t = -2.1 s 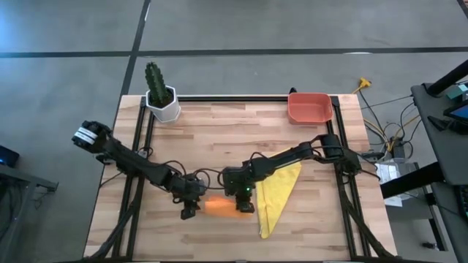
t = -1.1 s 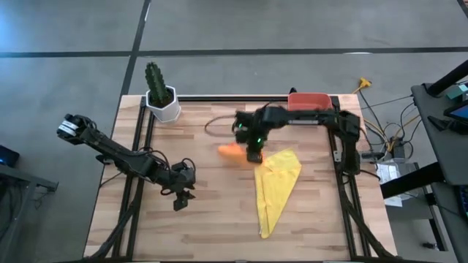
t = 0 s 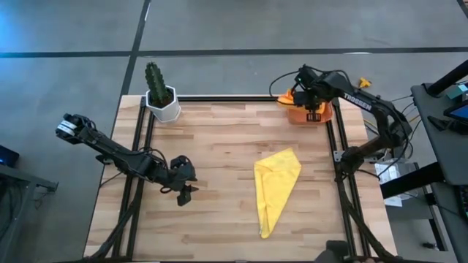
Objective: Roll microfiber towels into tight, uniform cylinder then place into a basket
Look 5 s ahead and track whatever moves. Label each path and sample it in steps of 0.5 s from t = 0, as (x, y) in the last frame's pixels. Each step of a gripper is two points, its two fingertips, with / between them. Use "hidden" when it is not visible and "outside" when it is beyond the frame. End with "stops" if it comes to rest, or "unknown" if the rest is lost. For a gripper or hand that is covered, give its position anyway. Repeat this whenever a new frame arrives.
rolled orange towel: (301, 102) (307, 107) (300, 113) (273, 128) (258, 137) (259, 138) (258, 143) (257, 147) (258, 147) (257, 146) (254, 143)
red plastic basket: (309, 108) (309, 109) (303, 114) (278, 127) (262, 137) (261, 139) (260, 143) (258, 148) (258, 148) (257, 146) (254, 143)
robot's left gripper: (197, 181)/(198, 188) (196, 181)/(198, 189) (194, 181)/(196, 189) (193, 181)/(195, 189) (193, 181)/(195, 189) (194, 182)/(195, 189) (205, 180)/(206, 187) (229, 143)/(230, 148) (257, 147)/(259, 152) (254, 149)/(255, 155) (260, 146)/(261, 151)
robot's right gripper: (307, 106)/(307, 106) (311, 114)/(311, 114) (302, 120)/(302, 120) (270, 136)/(270, 135) (263, 150)/(262, 150) (262, 144)/(262, 144) (264, 148)/(264, 148) (262, 151)/(262, 150) (263, 149)/(263, 149) (262, 148)/(262, 148) (259, 144)/(259, 144)

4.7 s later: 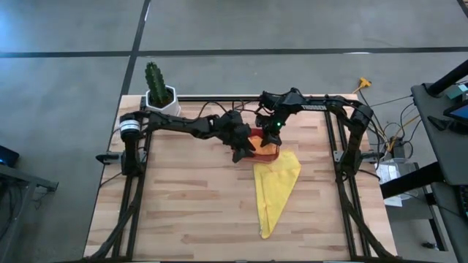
robot's left gripper: (255, 150)/(255, 155) (261, 146)/(261, 152) (261, 145)/(262, 151) (261, 143)/(261, 149) (249, 130)/(249, 137) (235, 135)/(234, 142) (234, 135)/(233, 142) (233, 136)/(233, 143) (246, 137)/(244, 144) (250, 142)/(249, 149) (254, 133)/(254, 140)
robot's right gripper: (260, 147)/(260, 146) (258, 141)/(258, 139) (256, 140)/(257, 136) (261, 138)/(264, 130) (264, 134)/(267, 127) (261, 151)/(260, 141) (259, 155)/(260, 148) (262, 148)/(262, 148) (270, 135)/(270, 134) (271, 133)/(271, 133) (274, 138)/(274, 138)

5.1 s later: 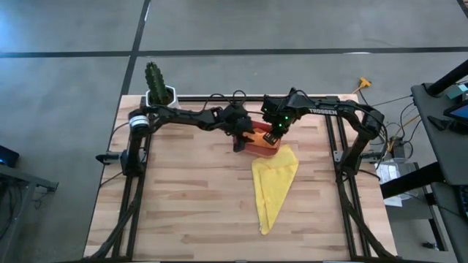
rolled orange towel: (260, 139) (260, 137) (257, 138) (255, 139) (254, 138) (252, 137) (250, 134) (249, 133) stops
red plastic basket: (257, 139) (255, 137) (253, 137) (252, 137) (251, 136) (250, 135) (250, 135) (250, 134) (249, 133) (248, 131) (247, 130)
robot's left gripper: (254, 133)/(254, 140) (252, 129)/(253, 135) (255, 128)/(255, 128) (248, 130)/(248, 131) (247, 129)/(247, 131) (247, 123)/(247, 130) (236, 120)/(237, 127) (239, 130)/(239, 133) (235, 128)/(235, 130) (234, 127)/(234, 129) (232, 122)/(232, 124)
robot's right gripper: (274, 138)/(274, 138) (273, 136)/(275, 132) (264, 135)/(266, 130) (262, 147)/(263, 144) (262, 140)/(262, 139) (259, 138)/(260, 137) (255, 142)/(255, 141) (253, 148)/(254, 147) (263, 144)/(264, 143) (262, 132)/(263, 131) (252, 132)/(253, 131)

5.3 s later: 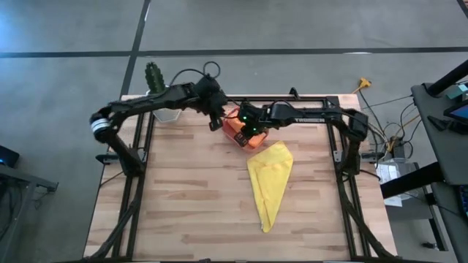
rolled orange towel: (246, 129) (259, 118) (271, 110) (275, 108) (279, 109) (292, 108) (303, 108) stops
red plastic basket: (246, 129) (259, 120) (272, 111) (275, 110) (280, 109) (293, 108) (304, 109) stops
robot's left gripper: (224, 112)/(225, 114) (209, 117)/(210, 119) (207, 121)/(207, 124) (207, 121)/(207, 124) (206, 122)/(207, 124) (206, 122)/(207, 124) (206, 122)/(207, 124) (212, 122)/(213, 124) (225, 123)/(225, 125) (222, 126)/(223, 128) (219, 135)/(220, 136)
robot's right gripper: (242, 133)/(244, 132) (264, 118)/(264, 117) (275, 95)/(276, 94) (238, 90)/(240, 90) (248, 110)/(249, 110) (272, 108)/(273, 107) (281, 101)/(284, 99) (280, 122)/(283, 120) (274, 147)/(279, 142) (269, 160)/(268, 154) (262, 174)/(261, 168)

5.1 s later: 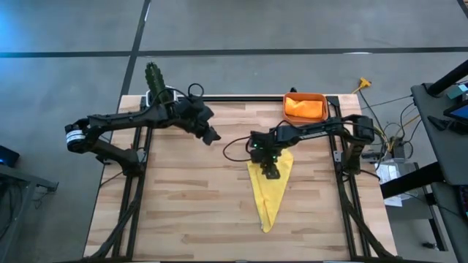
robot's right gripper: (262, 174)/(261, 168) (258, 173)/(257, 167) (260, 173)/(258, 170) (257, 173)/(257, 169) (261, 174)/(259, 171) (258, 174)/(258, 173) (258, 160)/(258, 160) (260, 167)/(259, 166) (259, 176)/(256, 169) stops

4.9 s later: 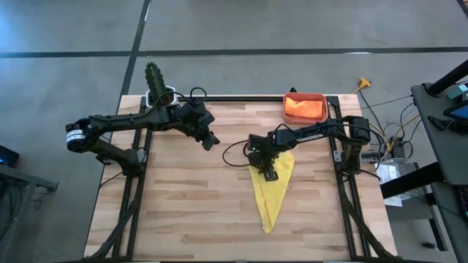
yellow towel: (271, 182) (272, 186) (268, 181) (267, 180) (267, 180) (267, 180) (267, 180) (266, 183) (264, 182) (257, 176) (250, 167)
robot's left gripper: (218, 140)/(219, 142) (217, 140)/(218, 141) (224, 141)/(225, 142) (232, 131)/(233, 132) (230, 137)/(231, 138) (225, 142)/(226, 143) stops
robot's right gripper: (259, 174)/(258, 170) (259, 177)/(259, 176) (258, 162)/(257, 161) (263, 156)/(263, 155) (258, 163)/(258, 160) (251, 160)/(249, 151) (252, 163)/(251, 156) (251, 169)/(250, 165) (251, 167)/(251, 166) (246, 149)/(246, 149) (248, 141)/(248, 141)

